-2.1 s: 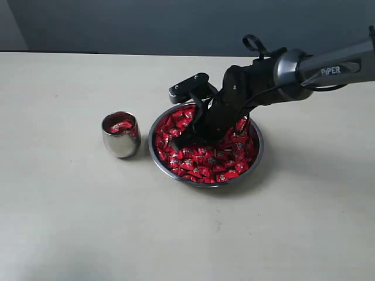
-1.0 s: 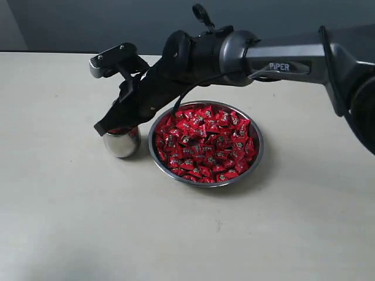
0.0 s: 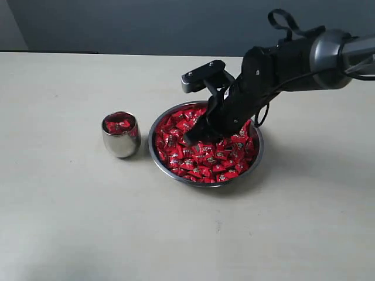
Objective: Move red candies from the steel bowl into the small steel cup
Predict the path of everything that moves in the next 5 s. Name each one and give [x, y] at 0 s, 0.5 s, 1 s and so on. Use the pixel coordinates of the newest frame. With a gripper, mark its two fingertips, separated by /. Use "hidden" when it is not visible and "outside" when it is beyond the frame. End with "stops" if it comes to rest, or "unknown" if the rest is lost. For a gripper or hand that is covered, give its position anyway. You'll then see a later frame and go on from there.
red wrapped candy: [199, 159] [199, 159] hidden hidden hidden hidden hidden hidden [121, 126] stops
robot's right gripper: [198, 141]/[211, 134] [194, 158]/[207, 151] [205, 161]/[205, 160] [202, 141]/[203, 140] [196, 172]/[212, 160] [200, 147]/[201, 147] [158, 111]/[159, 111] [116, 117]/[117, 116] [116, 111]/[126, 104] [189, 126]/[204, 115] [196, 145]/[211, 135]

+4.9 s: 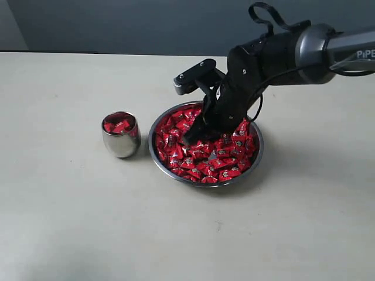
red wrapped candy: [186, 152] [186, 152] [186, 152] [186, 152] [186, 152] hidden hidden hidden hidden [117, 121] [117, 121]
robot's right gripper: [198, 143]/[212, 133] [177, 139]/[192, 131] [172, 146]/[185, 139] [175, 123]/[176, 123] [186, 125]/[187, 125] [196, 146]/[196, 146] [179, 113]/[180, 113] [112, 115]/[113, 114] [135, 106]/[143, 101] [190, 119]/[195, 116] [169, 140]/[186, 132]

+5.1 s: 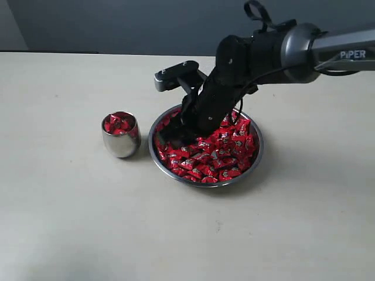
red wrapped candy: [168, 149] hidden hidden hidden hidden [129, 125] stops
robot's right gripper: [169, 147]/[187, 138] [177, 153]/[184, 149] [149, 107]/[157, 103] [114, 115]/[122, 112] [117, 120]/[127, 116] [117, 119]/[128, 114] [111, 117]/[130, 108] [130, 106]/[134, 104] [203, 103]/[203, 103] [289, 109]/[290, 109] outside

